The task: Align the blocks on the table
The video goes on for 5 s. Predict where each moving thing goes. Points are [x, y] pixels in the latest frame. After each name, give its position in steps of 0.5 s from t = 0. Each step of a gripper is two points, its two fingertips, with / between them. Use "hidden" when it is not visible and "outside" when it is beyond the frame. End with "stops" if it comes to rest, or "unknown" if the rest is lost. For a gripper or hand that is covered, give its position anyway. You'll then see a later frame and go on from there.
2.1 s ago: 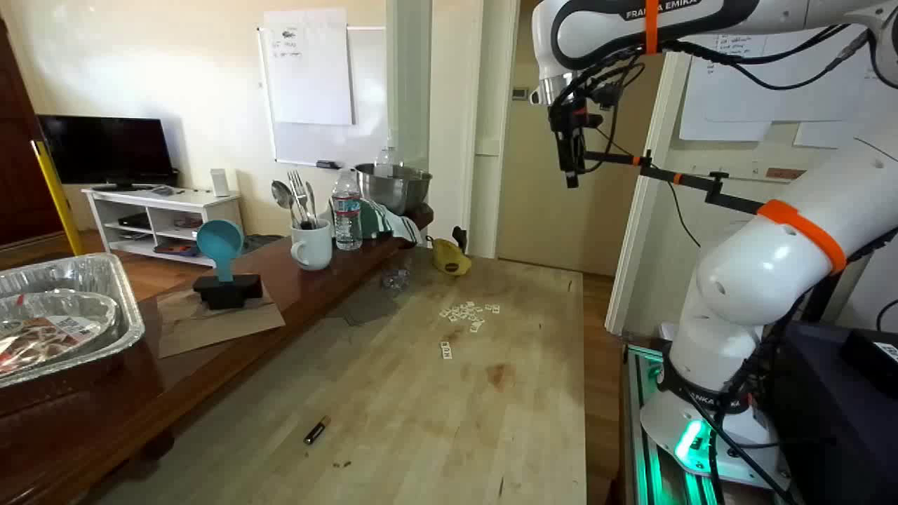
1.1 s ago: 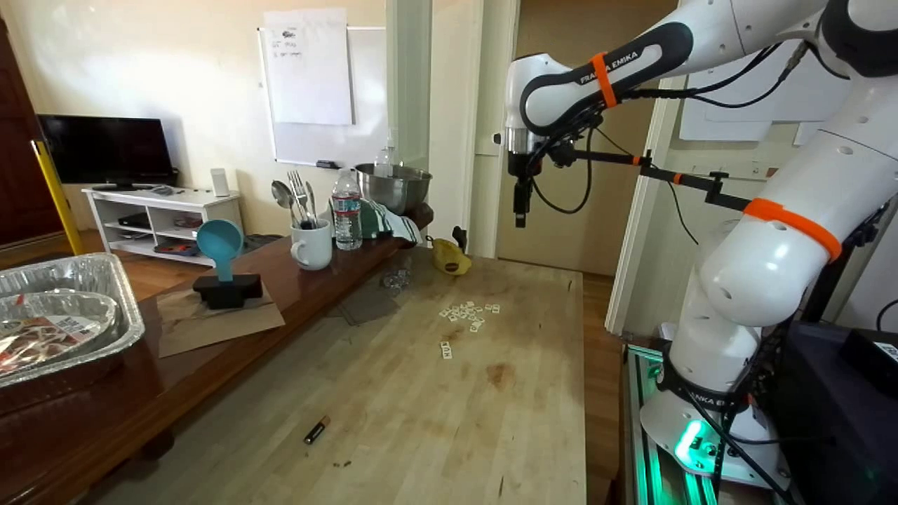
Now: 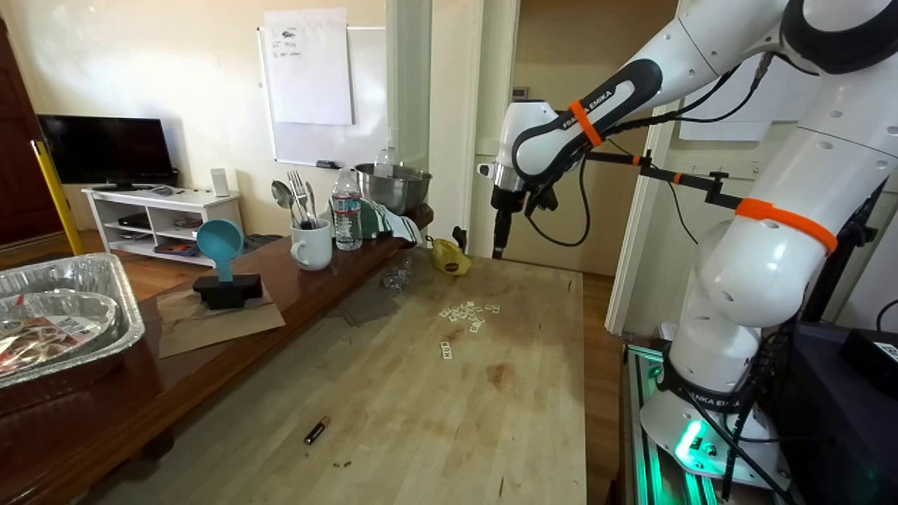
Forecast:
gripper: [497, 242]/[497, 258] [493, 258]/[492, 275] [492, 259]/[491, 275] [483, 281]/[482, 289] [472, 300]/[472, 300] stops

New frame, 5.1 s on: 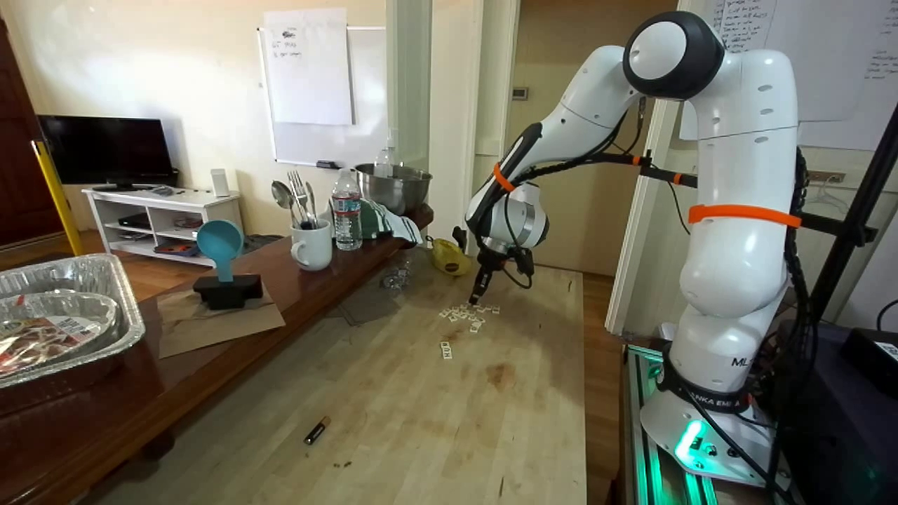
small white letter tile: [474, 304] [482, 301] [488, 299] [492, 297] [492, 297] [492, 297] [492, 297] [491, 297] [491, 297] [486, 296] [471, 296]
gripper: [472, 303]/[472, 303] [480, 297]/[479, 297] [485, 295]/[485, 295] [488, 293]/[488, 293] [494, 287]/[493, 287] [501, 296]/[501, 296] [496, 292]/[496, 292] [490, 293]/[490, 293] [490, 297]/[490, 297] [484, 295]/[484, 295] [471, 293]/[471, 294]

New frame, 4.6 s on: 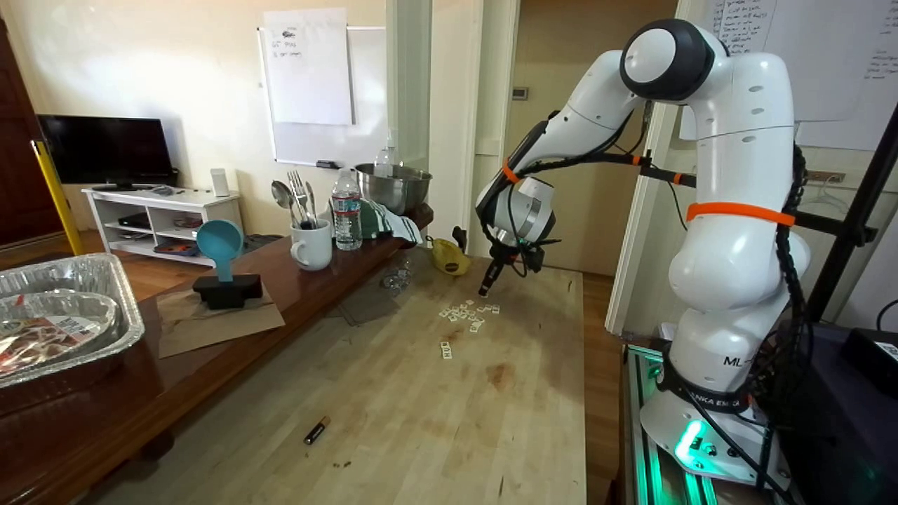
small white letter tile: [484, 296] [468, 296] [456, 301] [444, 306] [436, 313] [435, 318] [438, 322] [441, 327] [444, 332] stops
gripper: [482, 295]/[482, 295] [468, 294]/[468, 294] [453, 297]/[453, 297] [441, 304]/[441, 304] [432, 312]/[432, 312] [432, 316]/[432, 316] [436, 322]/[436, 322] [439, 327]/[439, 327] [441, 331]/[441, 331] stops

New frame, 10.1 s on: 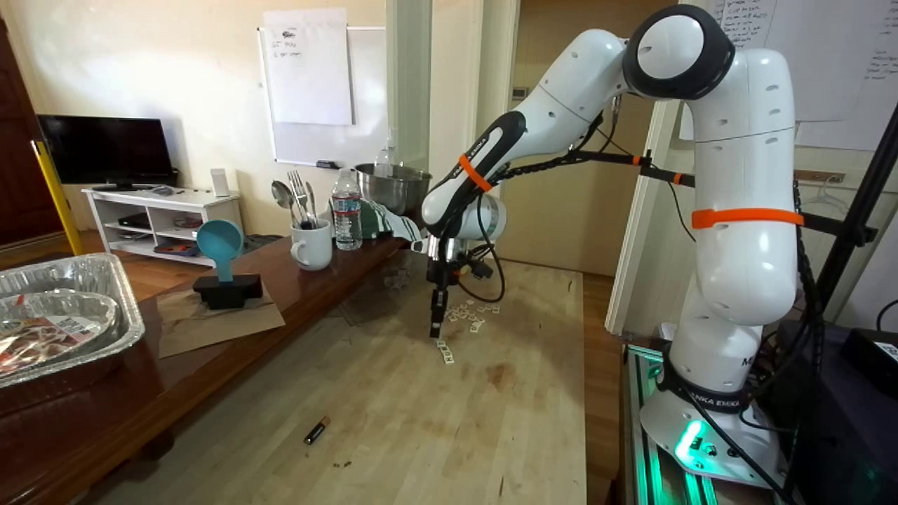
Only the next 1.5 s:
gripper: [435, 337]/[435, 337] [444, 337]/[444, 337] [446, 340]/[452, 348] [440, 331]/[454, 347]

